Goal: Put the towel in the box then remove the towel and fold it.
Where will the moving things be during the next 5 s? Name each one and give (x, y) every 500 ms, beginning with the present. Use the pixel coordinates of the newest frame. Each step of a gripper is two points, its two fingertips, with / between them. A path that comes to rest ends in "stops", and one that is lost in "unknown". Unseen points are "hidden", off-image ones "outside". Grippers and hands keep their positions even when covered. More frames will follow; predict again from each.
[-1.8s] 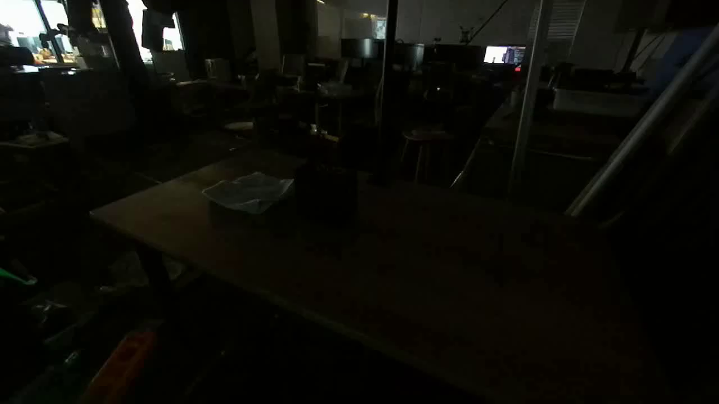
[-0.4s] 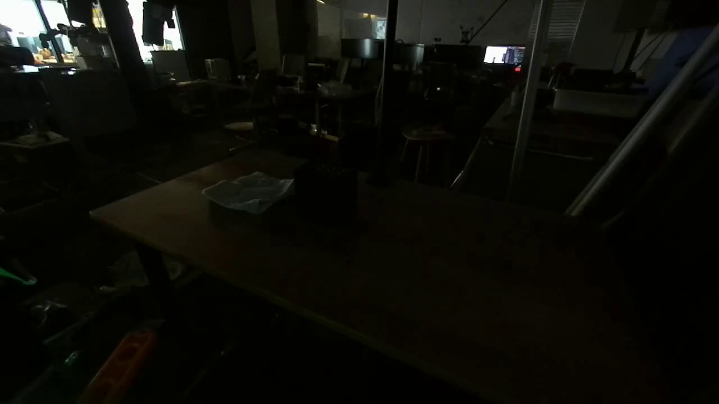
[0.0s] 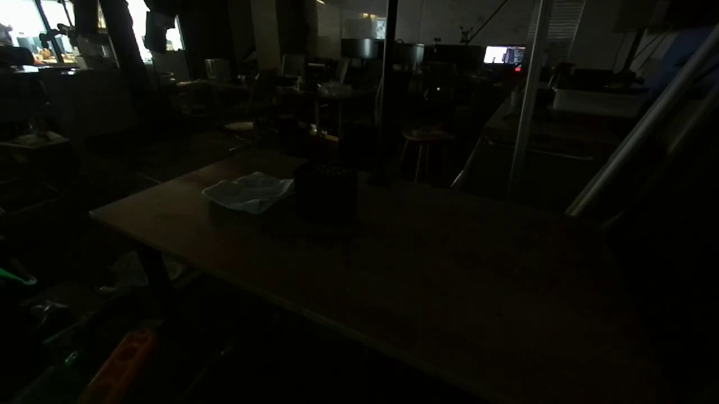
light blue towel: (249, 192) (249, 192) (249, 192) (249, 192) (249, 192) (249, 192) (249, 192) (249, 192) (245, 194) (220, 188) (195, 178)
gripper: (156, 50)/(92, 34) (166, 53)/(124, 43) (187, 47)/(155, 44) (231, 64)/(200, 66) (254, 95)/(223, 96) (260, 125)/(230, 125) (263, 156)/(233, 155) (271, 187)/(241, 186) (264, 199)/(236, 196) (228, 192)/(214, 190) (195, 169)/(191, 168)

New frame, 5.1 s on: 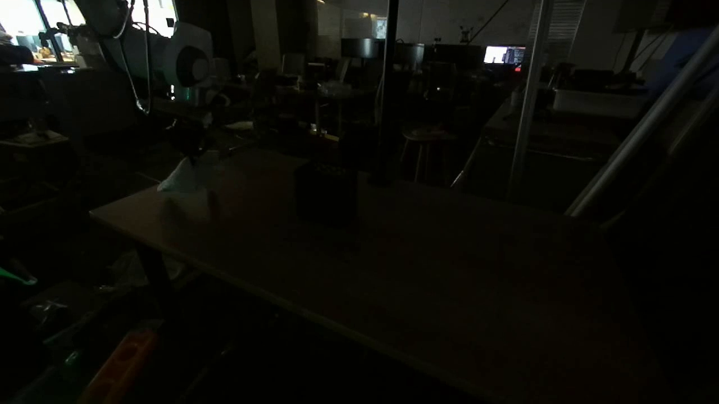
light blue towel: (191, 176) (191, 145) (232, 124) (293, 126) (319, 134) (328, 142) (332, 151) (328, 162) (321, 166) (314, 167) (308, 168)
black box: (326, 193) (326, 193) (326, 193) (326, 193) (326, 193) (326, 193) (326, 193) (326, 193) (321, 193) (315, 193) (309, 193)
gripper: (192, 166)/(188, 165) (182, 137)/(178, 136) (228, 111)/(223, 111) (302, 112)/(297, 112) (324, 119)/(319, 119) (334, 125)/(329, 125) (339, 142)/(334, 142) (330, 158)/(325, 158) (320, 168)/(315, 167) (315, 169)/(310, 169) (306, 175)/(302, 174)

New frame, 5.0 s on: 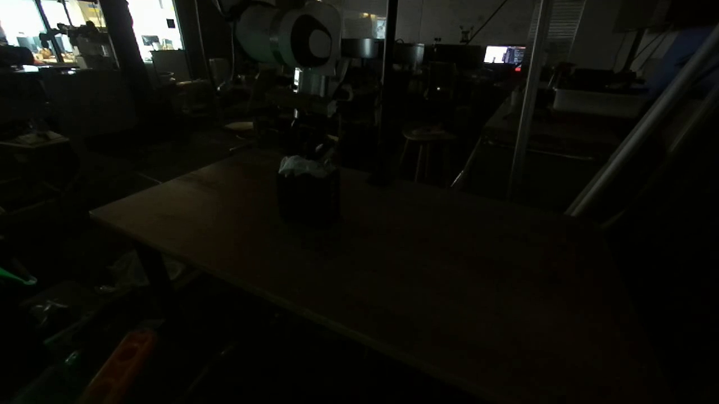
light blue towel: (308, 168) (295, 168) (283, 168) (274, 168) (273, 166) (273, 165) (273, 165) (273, 165) (272, 165) (267, 166) (263, 167)
black box: (309, 193) (297, 192) (285, 191) (277, 193) (275, 194) (275, 194) (275, 194) (275, 194) (275, 194) (271, 194) (266, 194)
gripper: (306, 175)/(302, 174) (289, 178)/(285, 177) (279, 178)/(275, 176) (278, 174)/(261, 168) (279, 155)/(245, 147) (278, 144)/(258, 142) (273, 138)/(273, 138) (272, 148)/(272, 148) (272, 165)/(271, 165) (264, 172)/(264, 172) (256, 175)/(256, 175)

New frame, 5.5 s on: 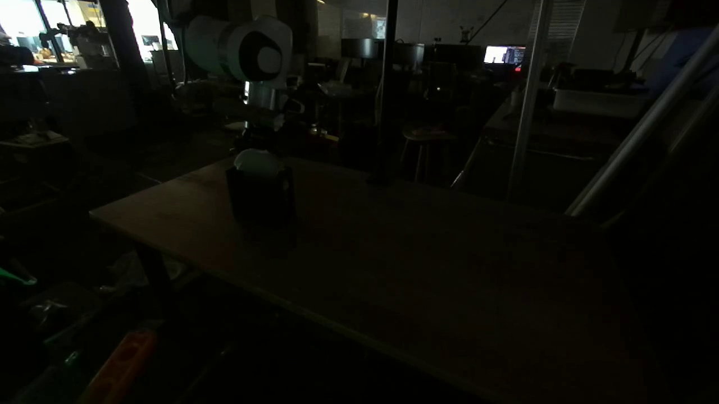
light blue towel: (258, 168) (255, 175) (251, 181) (249, 179) (249, 175) (249, 175) (249, 175) (249, 175) (249, 176) (249, 179) (250, 183)
gripper: (255, 182)/(255, 182) (249, 197)/(249, 197) (245, 201)/(245, 201) (248, 190)/(248, 190) (259, 155)/(259, 155) (257, 148)/(257, 148) (253, 146)/(253, 146) (250, 150)/(249, 150) (248, 158)/(248, 158) (246, 169)/(246, 169) (244, 180)/(244, 180)

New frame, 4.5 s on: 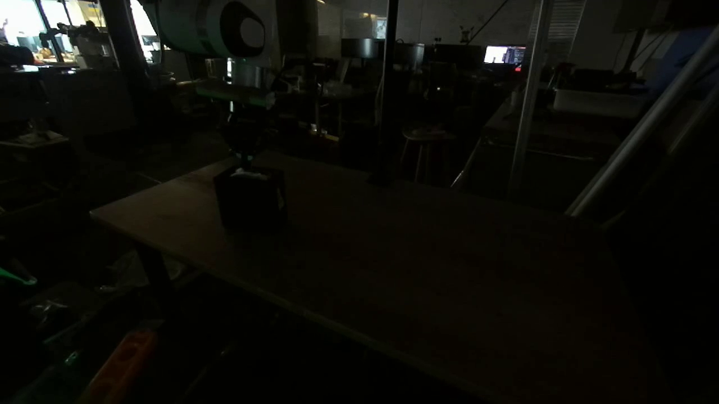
black box: (252, 198) (252, 198) (245, 198) (242, 198) stops
gripper: (246, 170)/(246, 170) (244, 180)/(244, 180) (238, 196)/(238, 196) (235, 200)/(234, 200) (235, 196)/(235, 196) (237, 172)/(236, 172) (237, 172)/(237, 172) (235, 180)/(235, 179) (233, 197)/(233, 197) stops

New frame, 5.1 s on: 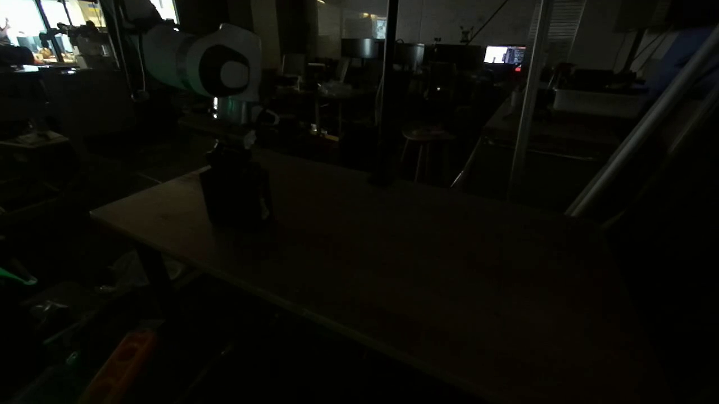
gripper: (231, 195)/(230, 195) (236, 162)/(236, 162) (236, 162)/(234, 161) (235, 176)/(228, 175) (234, 188)/(225, 186) (244, 194)/(218, 187) (237, 192)/(221, 187) (234, 200)/(223, 197) (239, 199)/(222, 193) stops

